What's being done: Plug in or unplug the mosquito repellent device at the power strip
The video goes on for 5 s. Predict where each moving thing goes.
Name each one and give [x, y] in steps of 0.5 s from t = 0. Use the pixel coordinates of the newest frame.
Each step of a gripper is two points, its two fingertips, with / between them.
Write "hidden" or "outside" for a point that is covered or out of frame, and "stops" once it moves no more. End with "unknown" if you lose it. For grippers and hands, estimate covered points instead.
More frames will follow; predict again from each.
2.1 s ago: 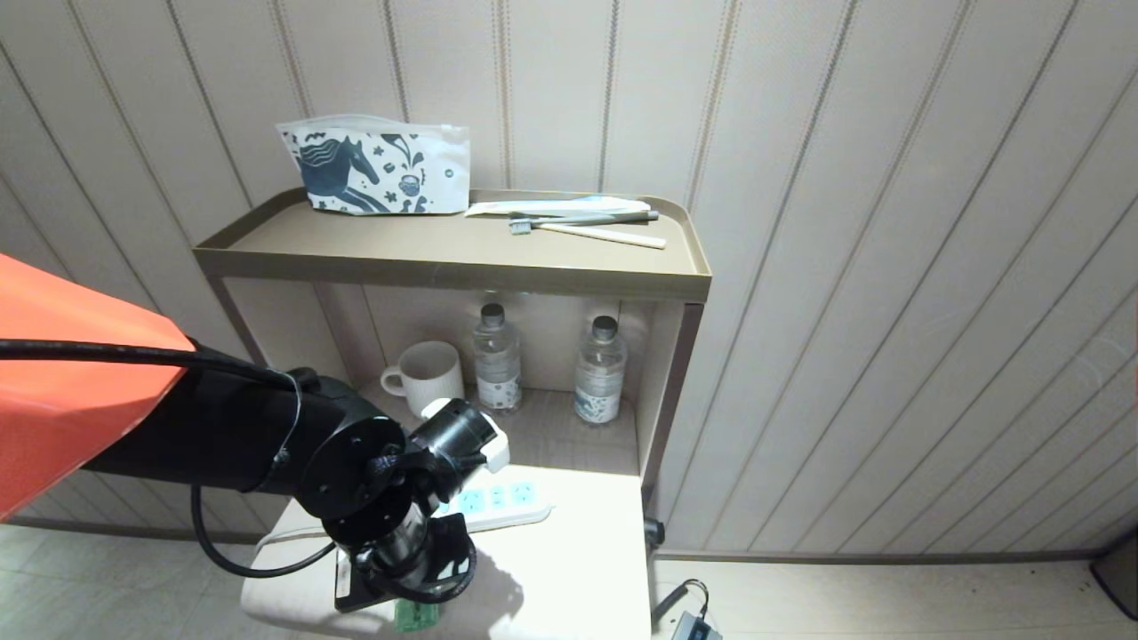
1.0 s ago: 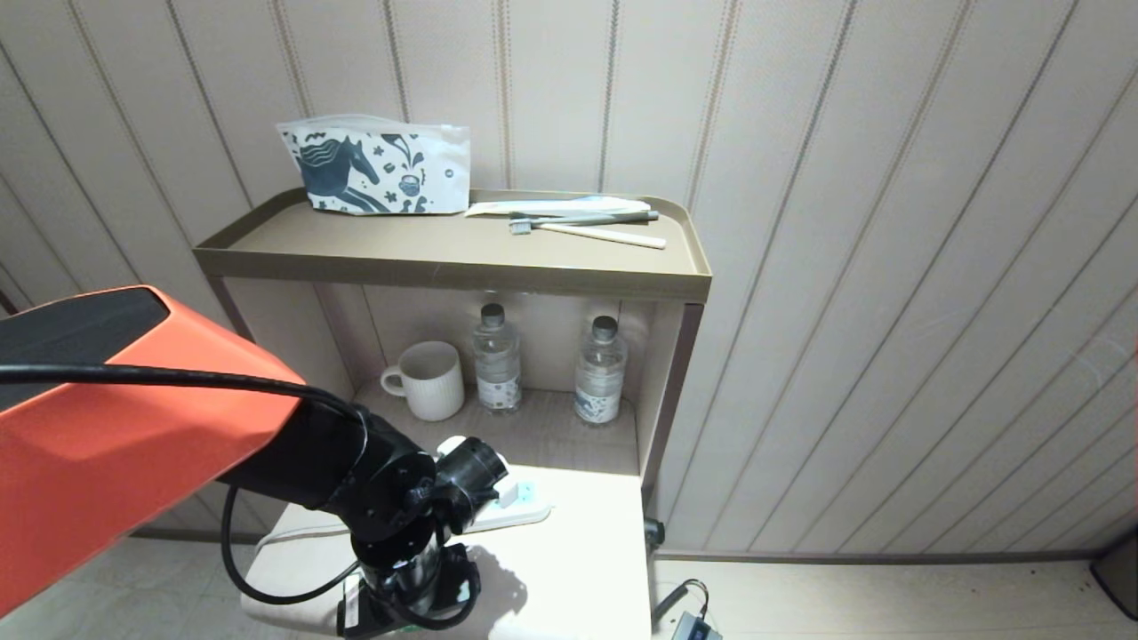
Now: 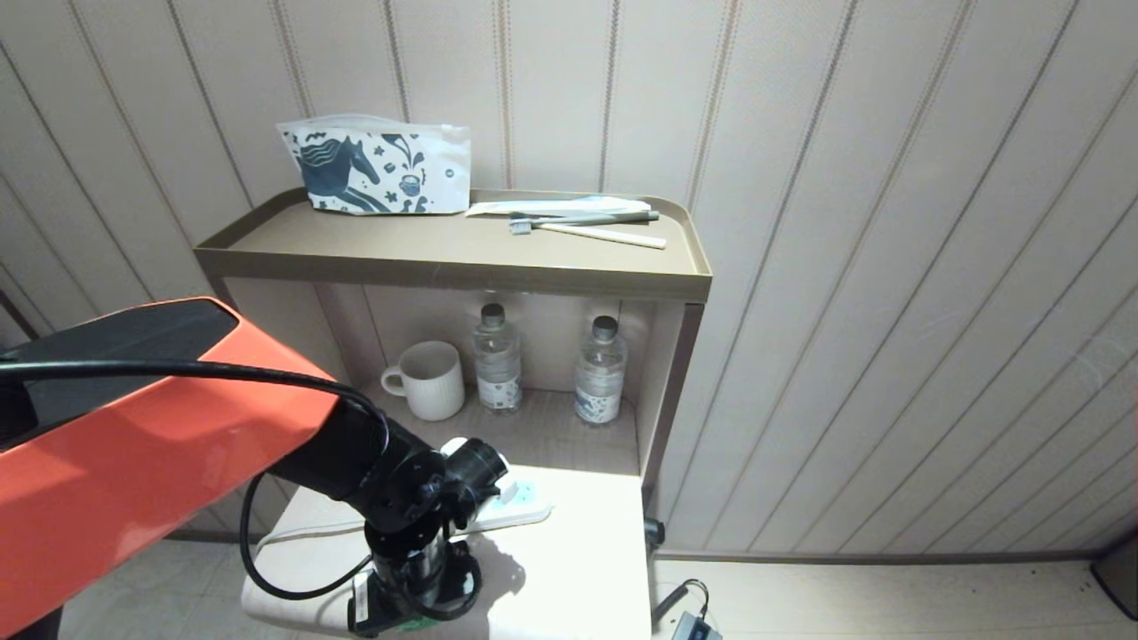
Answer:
green and white mosquito repellent device: [420, 597] [420, 597] hidden hidden [346, 377] [338, 171] [406, 163] [438, 190] [444, 206] [442, 212] [439, 215]
robot's left gripper: [377, 633]/[468, 602] [401, 623]/[443, 608] [401, 606]/[445, 592] [371, 638]/[426, 638] [316, 411]/[378, 411] [321, 201]/[380, 198] [395, 196]/[444, 194] [420, 226]/[465, 225] [430, 235]/[473, 233] [419, 237]/[482, 236] [404, 241]/[491, 240]

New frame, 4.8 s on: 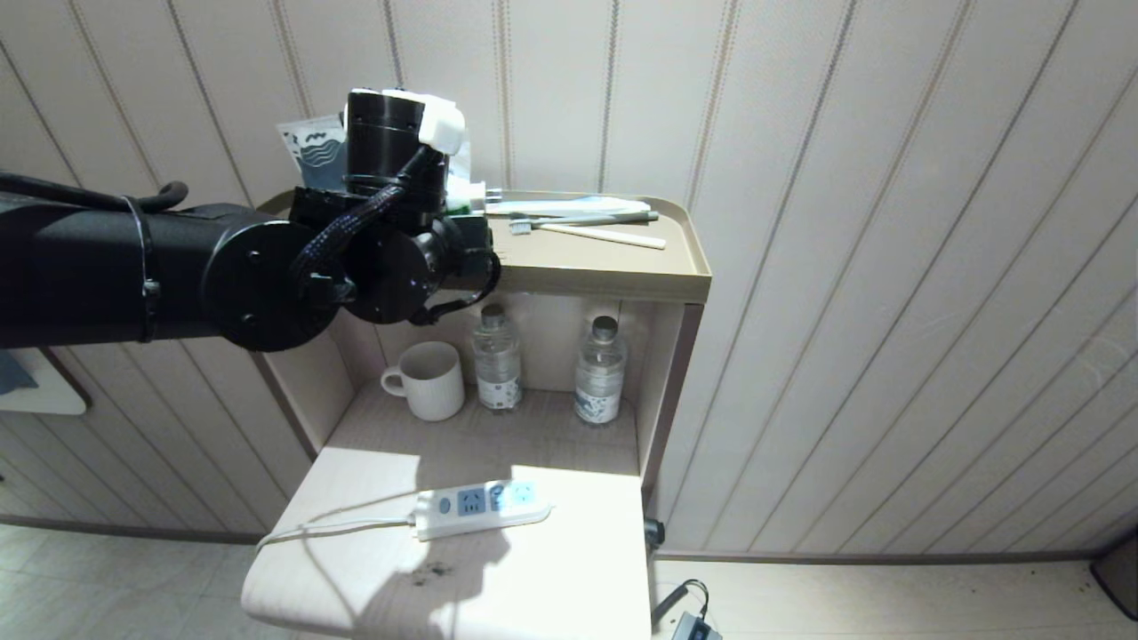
robot's left gripper: [410, 238]/[489, 235] [384, 241]/[482, 240] [378, 256]/[485, 258] [366, 271]/[444, 275] [366, 253]/[368, 254] [480, 240]/[482, 241] [506, 250]/[508, 251] [499, 211]/[501, 212] [491, 200]/[493, 201] [501, 187]/[503, 188] [480, 169]/[482, 170]

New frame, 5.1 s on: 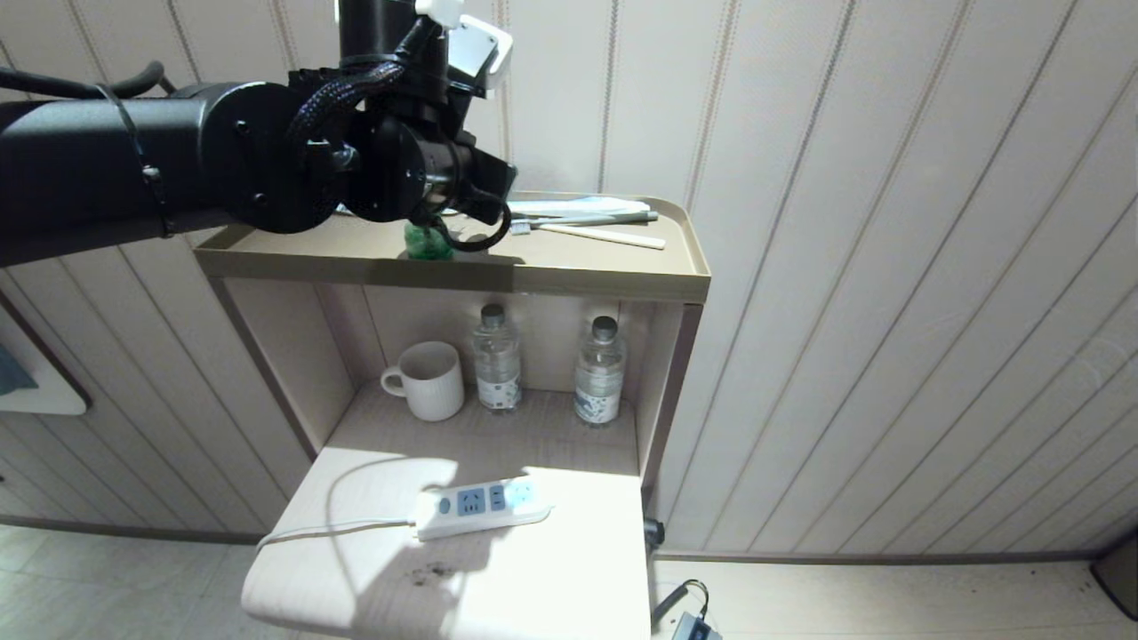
robot's left gripper: [480, 167]/[482, 168] [444, 86]/[447, 86] [347, 75]/[371, 76] [238, 85]/[329, 87] [324, 134]/[423, 139] [362, 157]/[461, 156] [389, 188]/[482, 190] [394, 183]/[487, 184] [397, 179]/[489, 182] [420, 187]/[472, 188] [421, 185]/[471, 187]

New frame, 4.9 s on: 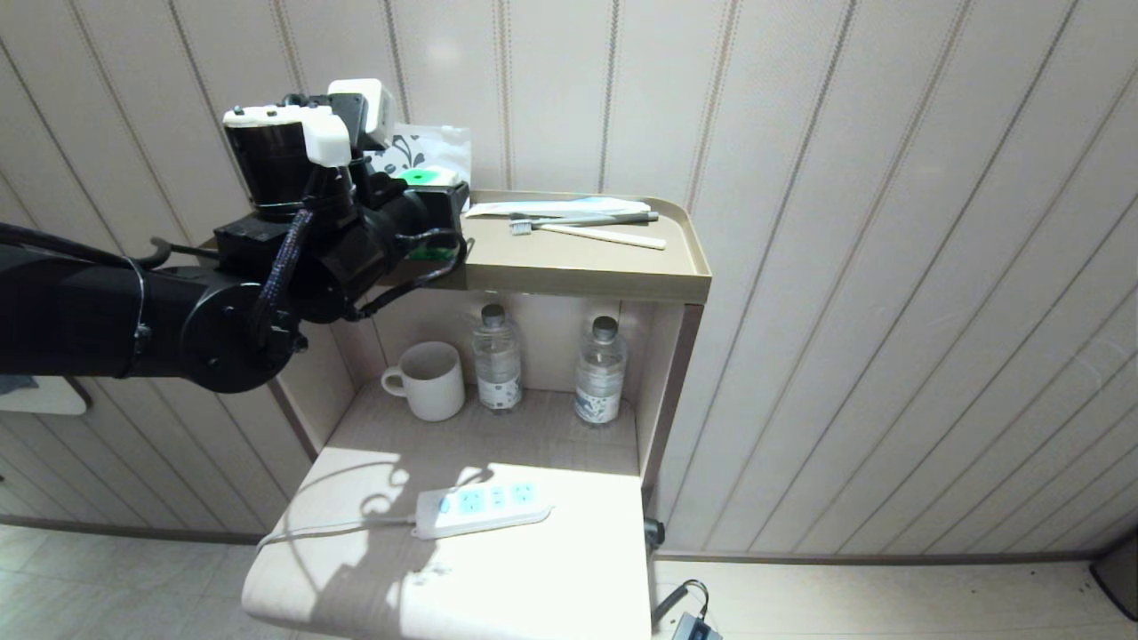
green and white mosquito repellent device: [429, 212] [375, 150] [233, 87] [131, 189] [269, 421] [394, 488] [440, 505] [443, 522] [453, 522] [466, 513] [465, 516]
robot's left gripper: [422, 188]/[472, 190] [366, 122]/[424, 119] [203, 24]/[286, 26] [93, 135]/[201, 159] [267, 404]/[337, 419] [395, 478]/[453, 479] [440, 510]/[493, 492] [418, 524]/[471, 509] [434, 519]/[485, 503] [448, 517]/[496, 500] [446, 521]/[493, 505]

